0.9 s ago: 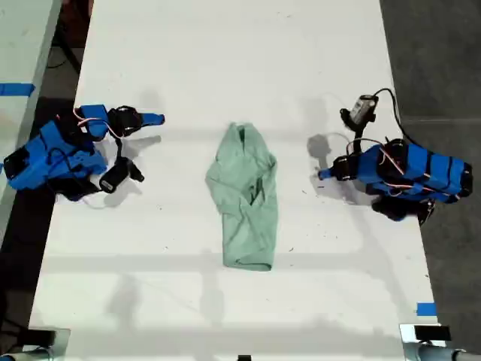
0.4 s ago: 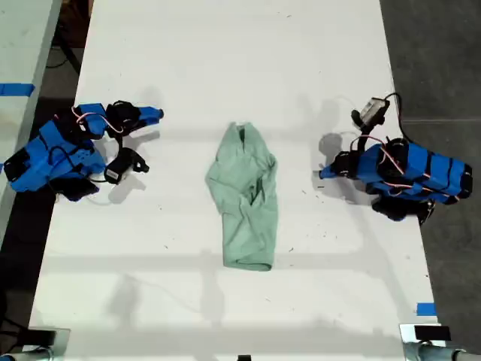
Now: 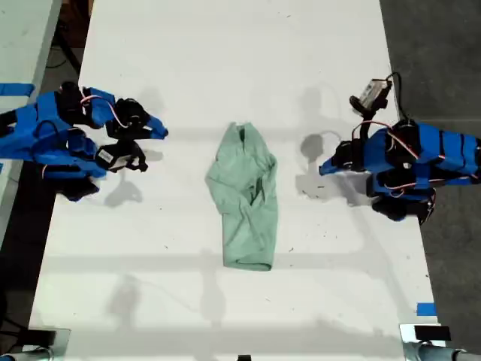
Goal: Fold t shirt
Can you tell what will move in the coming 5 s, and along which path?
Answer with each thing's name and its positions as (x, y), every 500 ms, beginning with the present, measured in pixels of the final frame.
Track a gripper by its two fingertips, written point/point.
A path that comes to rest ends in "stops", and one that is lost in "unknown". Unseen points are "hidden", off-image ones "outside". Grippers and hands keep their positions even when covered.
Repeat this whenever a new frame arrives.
light green t-shirt: (245, 195) (245, 195) (245, 195) (245, 196) (248, 217) (250, 208) (252, 198) (252, 190) stops
robot's left gripper: (170, 134)/(170, 134) (227, 223)/(240, 222) (231, 254)/(235, 254) (232, 256)/(233, 256) (228, 266)/(228, 266) (222, 233)/(222, 233) (233, 154)/(245, 149) (192, 97)/(196, 91) (170, 134)/(170, 134) (165, 140)/(165, 140) (164, 140)/(164, 140)
robot's right gripper: (321, 171)/(321, 171) (287, 225)/(284, 225) (275, 239)/(267, 241) (271, 251)/(262, 254) (260, 278)/(259, 279) (255, 251)/(254, 251) (288, 160)/(282, 155) (317, 138)/(316, 134) (308, 167)/(308, 167) (319, 174)/(318, 174) (320, 174)/(318, 174)

